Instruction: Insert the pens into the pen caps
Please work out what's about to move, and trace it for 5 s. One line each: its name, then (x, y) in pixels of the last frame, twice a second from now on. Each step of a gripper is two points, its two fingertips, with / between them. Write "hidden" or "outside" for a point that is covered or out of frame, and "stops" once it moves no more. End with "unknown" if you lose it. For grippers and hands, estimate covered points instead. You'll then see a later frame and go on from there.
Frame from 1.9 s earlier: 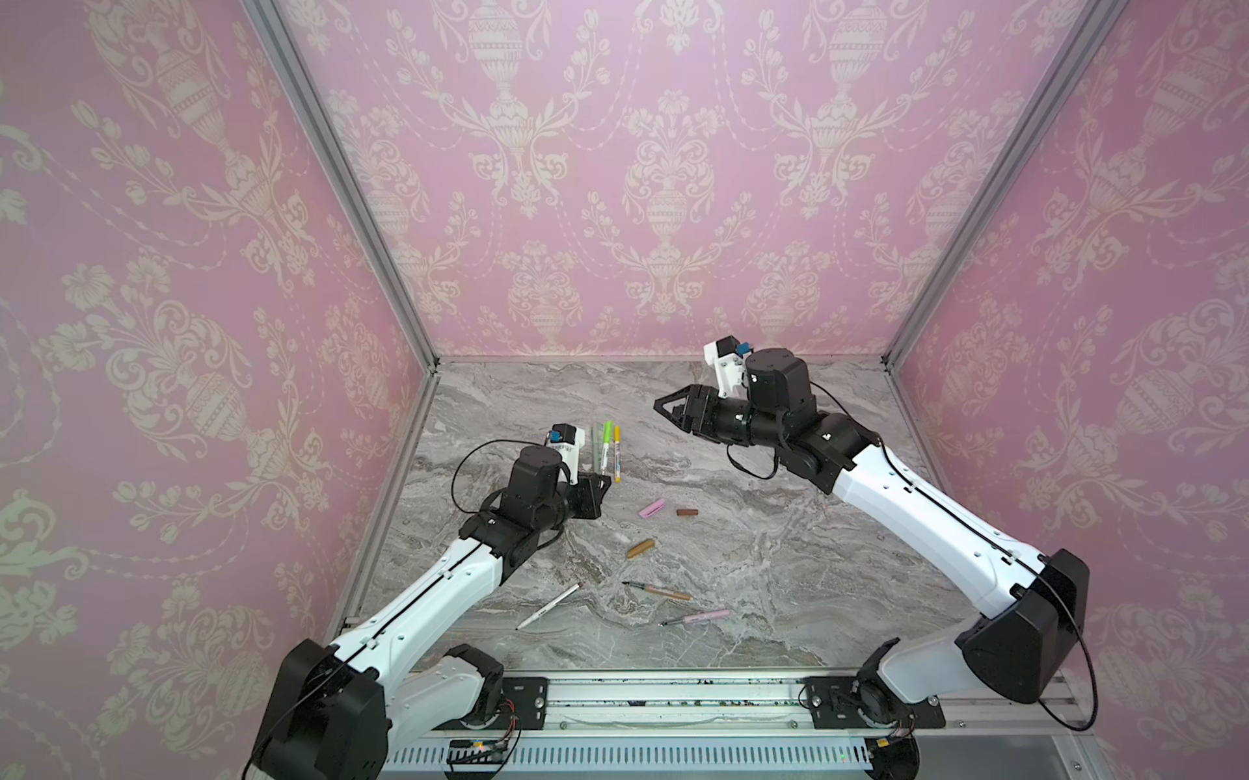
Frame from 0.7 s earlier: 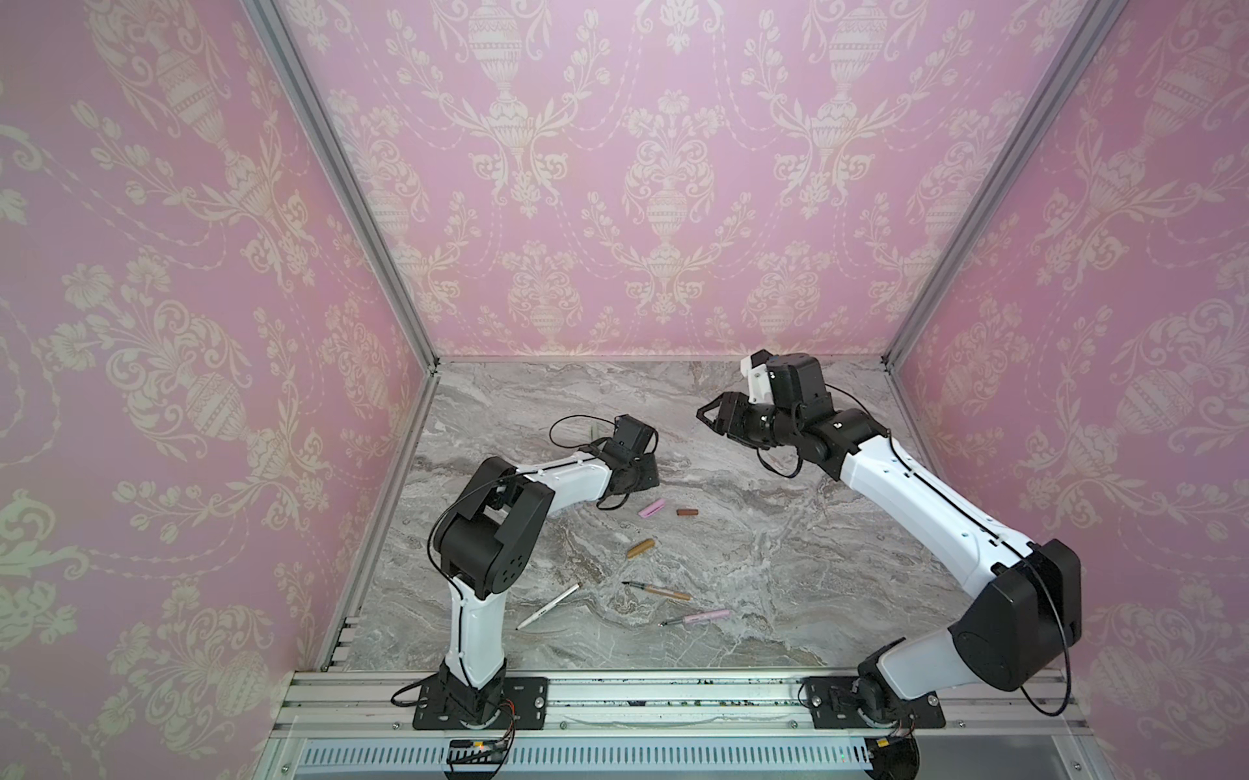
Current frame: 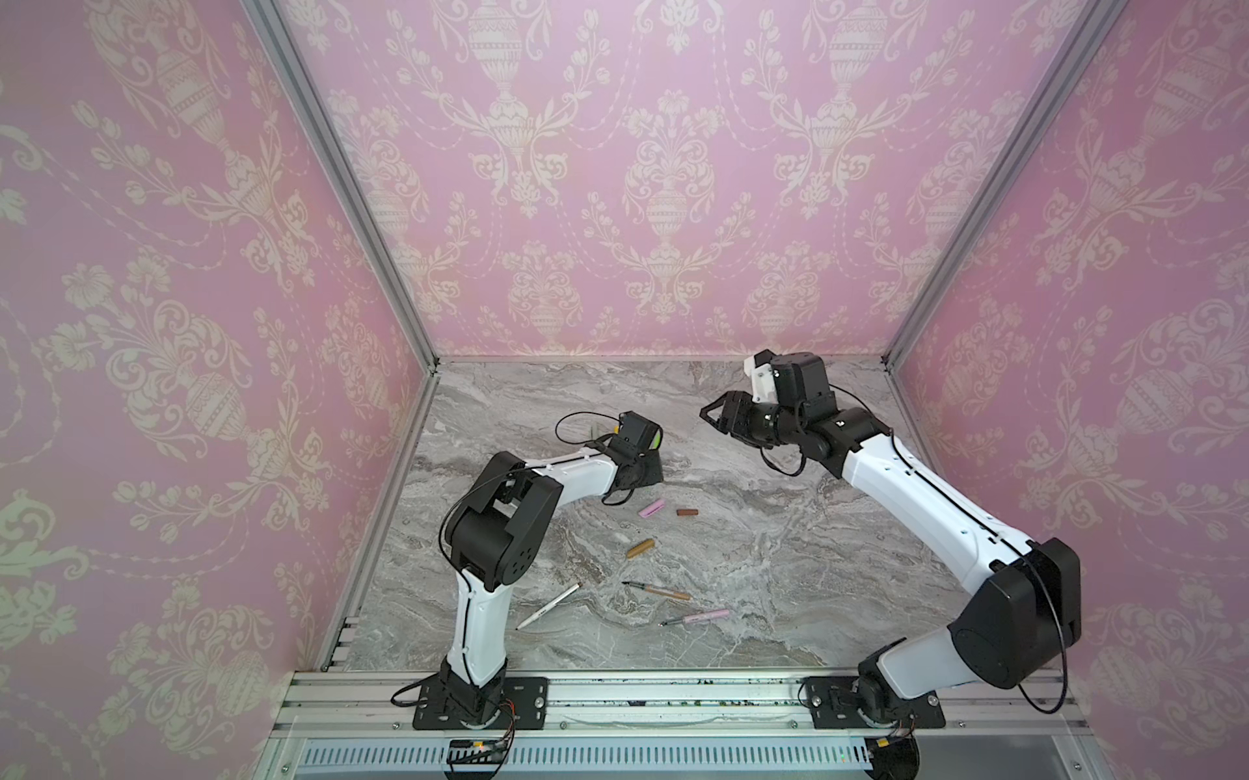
white pen: (548, 606) (548, 606) (548, 606) (548, 606) (548, 606) (548, 606) (548, 606) (548, 606) (548, 605) hidden (609, 441)
robot's left gripper: (643, 472)/(651, 471) (640, 470)/(652, 468) (594, 455)/(626, 452) (512, 541)/(549, 529) (442, 551)/(478, 530) (437, 550)/(475, 527) (441, 546)/(479, 523) (426, 551)/(467, 526) (425, 552)/(467, 527) (445, 530)/(493, 509) (566, 420)/(611, 420)
robot's right gripper: (703, 412)/(721, 421) (705, 416)/(724, 425) (688, 496)/(717, 495) (626, 587)/(649, 561) (562, 591)/(572, 556) (590, 589)/(599, 558) (585, 593)/(594, 558) (556, 612)/(561, 578) (557, 610)/(559, 600) (558, 594)/(559, 590) (607, 442)/(608, 442)

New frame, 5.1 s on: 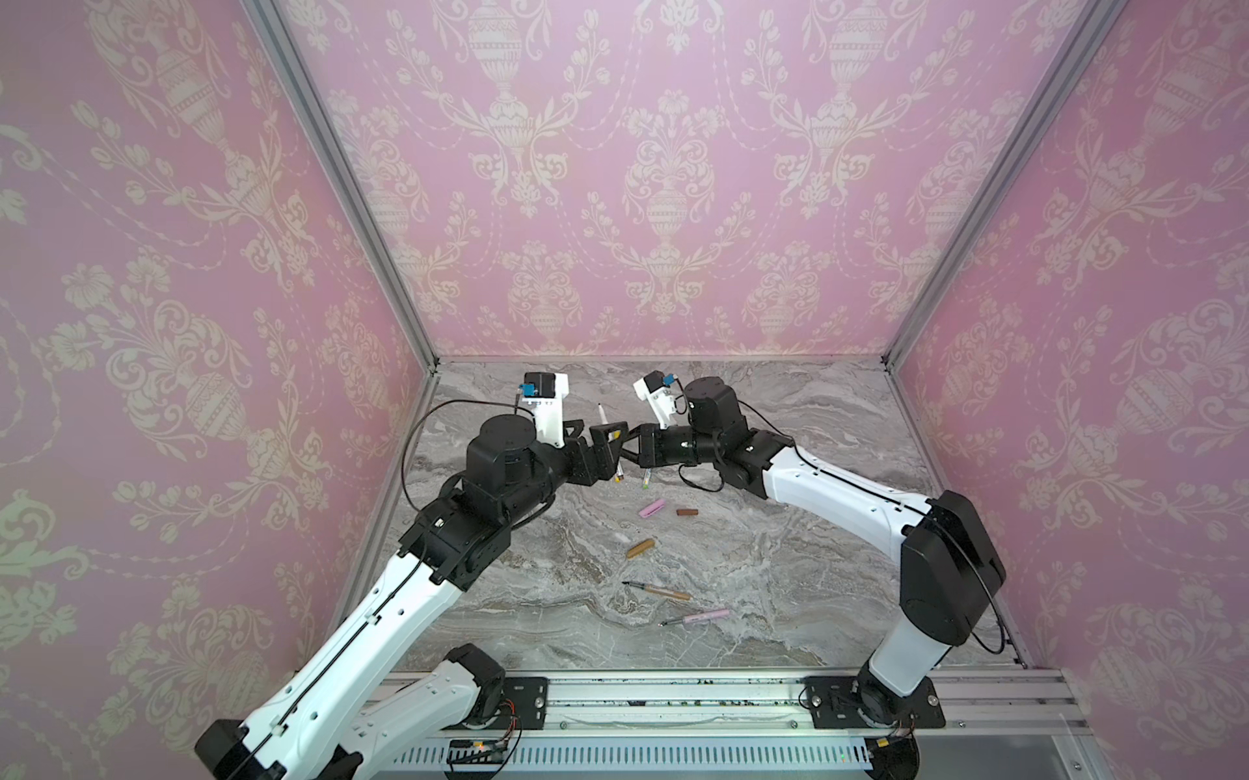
white pen: (609, 441) (643, 456) (660, 455) (677, 455) (686, 456) (661, 460) (599, 467) (579, 481) stops
robot's left gripper: (583, 425)/(626, 428) (630, 496)/(658, 503) (657, 495)/(681, 503) (682, 486)/(697, 490) (693, 489)/(695, 489) (671, 490)/(674, 491) (591, 499)/(596, 499) (581, 511)/(586, 511) stops
robot's right gripper: (609, 446)/(611, 446) (666, 456)/(668, 456) (682, 461)/(684, 461) (684, 468)/(686, 469) (684, 464)/(686, 464) (690, 473)/(703, 474) (690, 513)/(715, 514) (669, 519)/(695, 506) (665, 526)/(689, 510) (659, 518)/(682, 503) (658, 508)/(681, 494)

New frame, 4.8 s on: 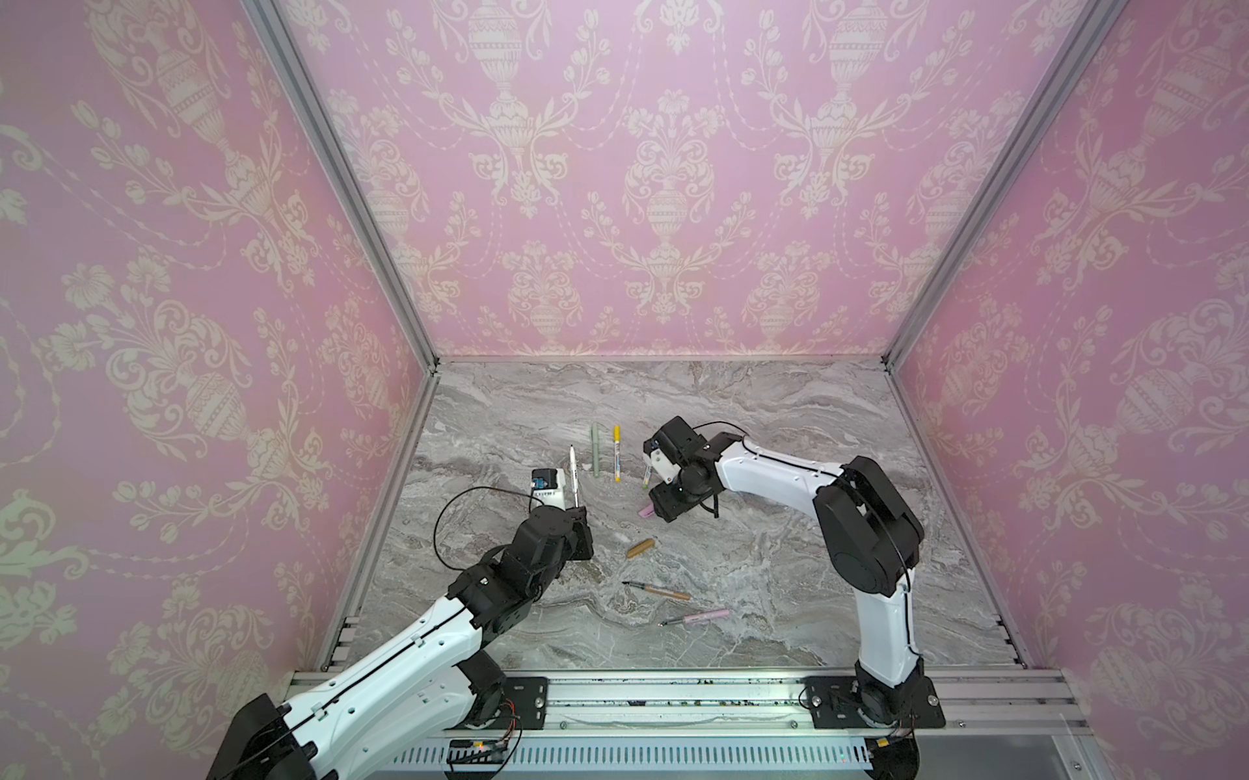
white pen: (576, 482) (574, 482) (573, 480) (573, 482) (574, 479) (574, 476) (578, 474) (576, 472) (576, 472) (601, 478) (642, 482)
robot's left gripper: (580, 511)/(584, 511) (579, 511)/(584, 511) (577, 509)/(581, 509) (578, 512)/(583, 512) (578, 509)/(582, 509) (579, 505)/(583, 505) (583, 505)/(587, 505) (582, 503)/(587, 502) (582, 503)/(587, 502) (599, 509)/(604, 509) (642, 515)/(646, 516)
robot's right gripper: (658, 512)/(681, 498) (657, 503)/(679, 490) (668, 516)/(689, 503) (667, 504)/(691, 489) (651, 484)/(676, 475) (652, 490)/(675, 483) (666, 500)/(681, 496) (661, 492)/(672, 488) (665, 491)/(669, 489) (676, 482)/(679, 481) (677, 453)/(680, 454)

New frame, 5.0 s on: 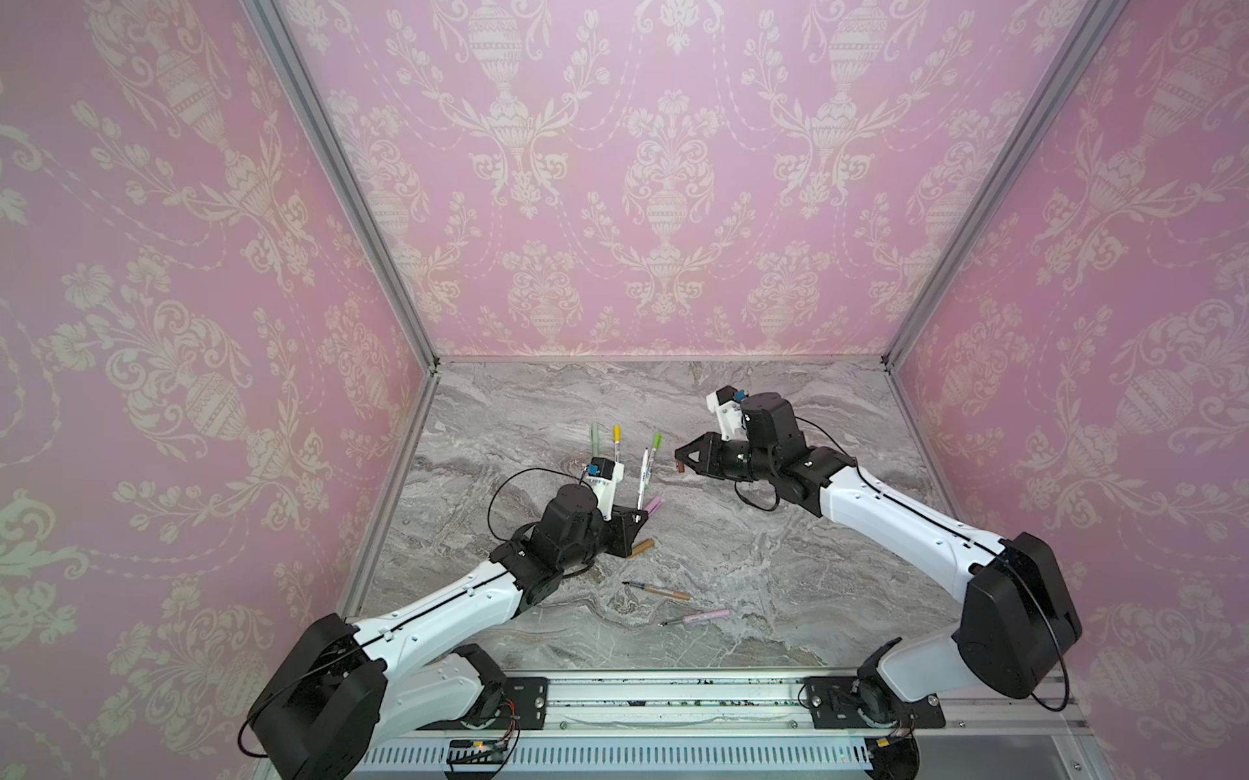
dark brown pen cap: (679, 466) (675, 450) (667, 441) stops
robot's right gripper: (677, 453)/(680, 454) (673, 439)/(676, 440) (666, 429)/(669, 430) stops

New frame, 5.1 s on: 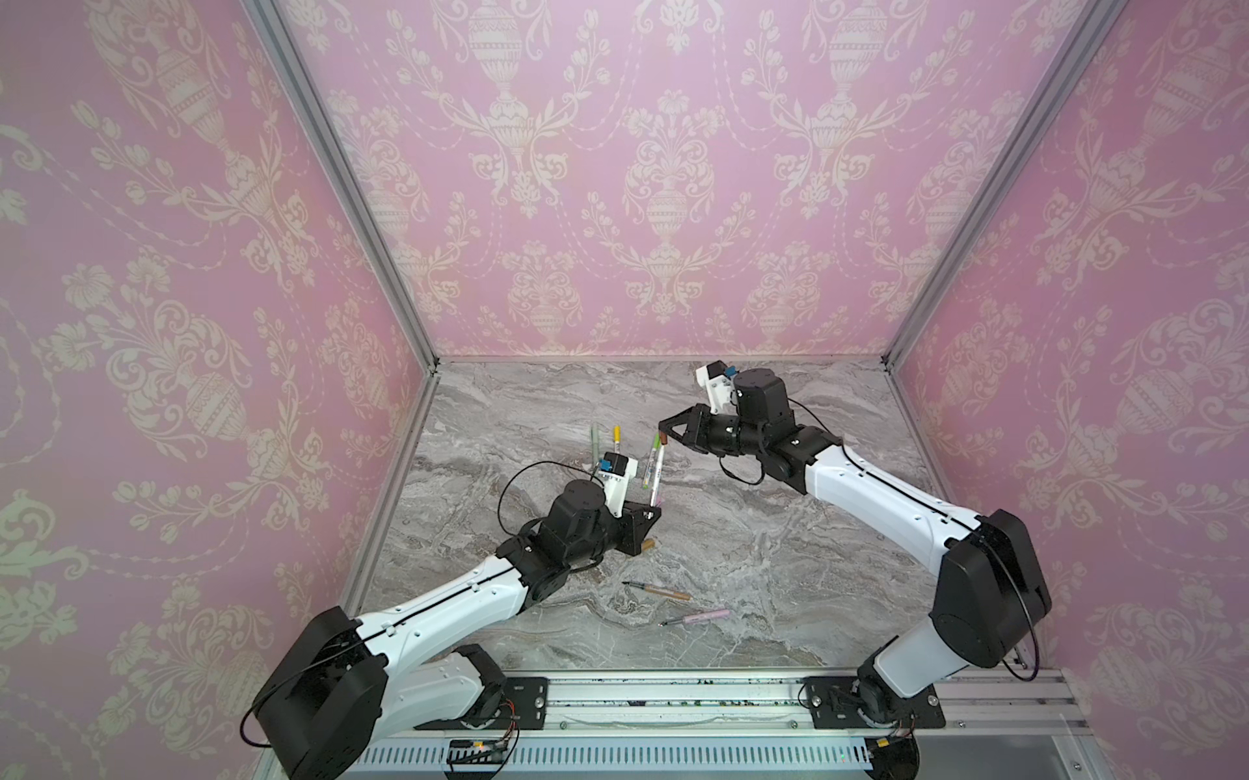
white pen: (658, 478) (659, 478) (660, 478) (660, 476) (660, 474) (666, 465) (674, 455) hidden hidden hidden (675, 466)
robot's left gripper: (656, 511)/(660, 513) (655, 513)/(659, 514) (657, 512)/(661, 513) (657, 512)/(661, 513) (661, 506)/(665, 507) (652, 503)/(655, 505) (668, 477)/(672, 478) (688, 477)/(692, 477) (677, 483)/(681, 483) (669, 482)/(679, 483) (636, 452)/(667, 453)
robot's right gripper: (661, 425)/(663, 427) (659, 432)/(662, 433) (662, 429)/(664, 430) (662, 442)/(665, 443) (661, 442)/(664, 443) (659, 463)/(661, 464) (702, 452)/(706, 454) (753, 469)/(763, 471) (768, 475)/(779, 478) (768, 477)/(778, 479) (736, 509)/(752, 508)

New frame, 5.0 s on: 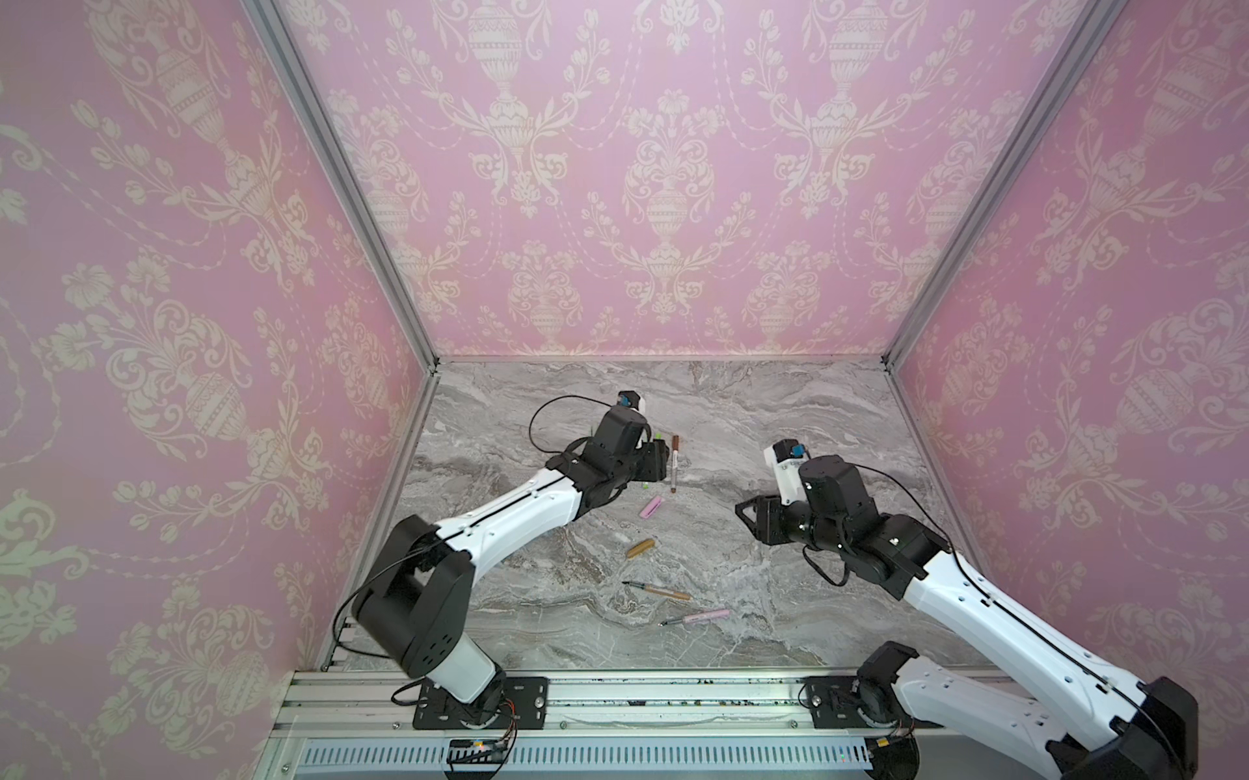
orange pen with grey grip: (658, 589) (658, 589) (657, 588) (651, 580) (675, 470) (671, 468) (673, 470) (611, 472) (556, 491) (541, 499) (533, 499)
robot's left gripper: (636, 452)/(667, 453) (532, 476)/(577, 466) (517, 487)/(561, 472) (517, 488)/(561, 473) (563, 468)/(596, 468) (648, 484)/(675, 494) (679, 488)/(682, 489) (614, 490)/(619, 490) (559, 501)/(564, 500) (545, 510)/(550, 509) (539, 510)/(544, 509)
robot's right gripper: (736, 509)/(752, 508) (649, 588)/(665, 568) (641, 593)/(653, 573) (641, 584)/(644, 580) (668, 455)/(671, 454) (667, 455)/(670, 455) (669, 458)/(672, 458) (668, 476)/(687, 475) (633, 539)/(660, 531) (611, 552)/(633, 528) (625, 570)/(643, 549)

